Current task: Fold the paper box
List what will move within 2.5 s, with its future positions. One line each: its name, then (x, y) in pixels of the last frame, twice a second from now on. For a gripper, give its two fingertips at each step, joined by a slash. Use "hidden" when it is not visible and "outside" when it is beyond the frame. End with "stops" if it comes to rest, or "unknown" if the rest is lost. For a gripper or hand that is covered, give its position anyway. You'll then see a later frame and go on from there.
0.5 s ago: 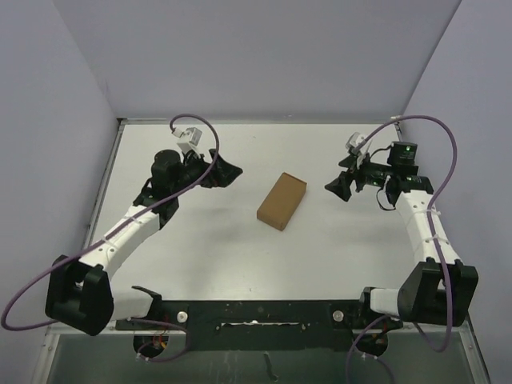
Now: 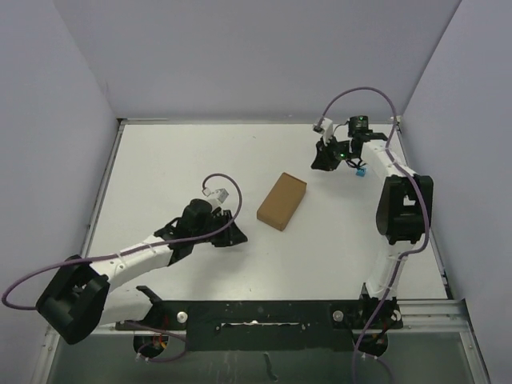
robot's left gripper: (242, 238)/(246, 238) (259, 225)/(263, 224) (243, 205)/(248, 204) (225, 200)/(233, 199) (186, 148)/(213, 152) (181, 135)/(208, 144)
robot's right gripper: (312, 167)/(313, 166) (304, 191)/(304, 190) (305, 214)/(305, 213) (317, 202)/(318, 201) (327, 156)/(345, 127) (353, 119)/(386, 94)

